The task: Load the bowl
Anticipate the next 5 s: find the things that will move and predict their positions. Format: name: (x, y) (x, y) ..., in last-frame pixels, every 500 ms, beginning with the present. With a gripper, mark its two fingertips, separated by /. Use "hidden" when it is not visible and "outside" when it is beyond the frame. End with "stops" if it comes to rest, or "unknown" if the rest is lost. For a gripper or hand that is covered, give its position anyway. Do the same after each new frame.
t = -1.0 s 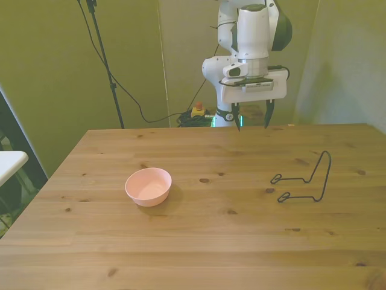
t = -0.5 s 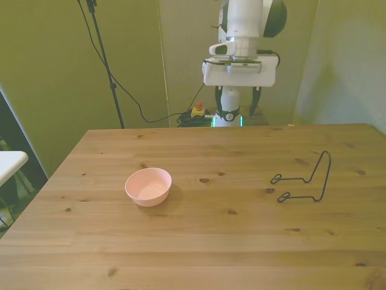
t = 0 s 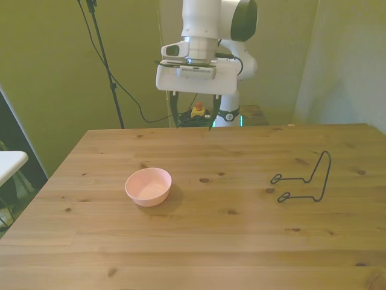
pink bowl: (148, 187) (148, 187) (148, 187) (148, 187) (146, 187) (141, 186) (162, 179) (213, 167) (259, 156) (286, 153) (299, 158)
gripper: (178, 125)/(207, 128) (152, 160)/(180, 165) (150, 179)/(178, 185) (147, 184)/(174, 191) (153, 186)/(170, 190) (158, 187)/(164, 188) (169, 174)/(169, 174) (234, 133)/(234, 133) (283, 142)/(283, 142) (301, 137)/(301, 137) (310, 140)/(310, 140)

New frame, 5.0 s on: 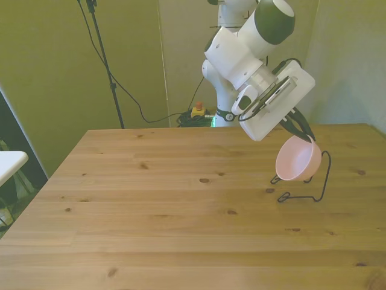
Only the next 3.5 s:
pink bowl: (299, 158) (297, 158) (299, 163) (306, 169) (306, 172) stops
gripper: (310, 140)/(310, 140) (306, 139)/(306, 139) (307, 144)/(307, 144) (314, 149)/(314, 149) (315, 154)/(315, 154) (314, 156)/(314, 156) (311, 160)/(315, 154) (289, 151)/(304, 137)

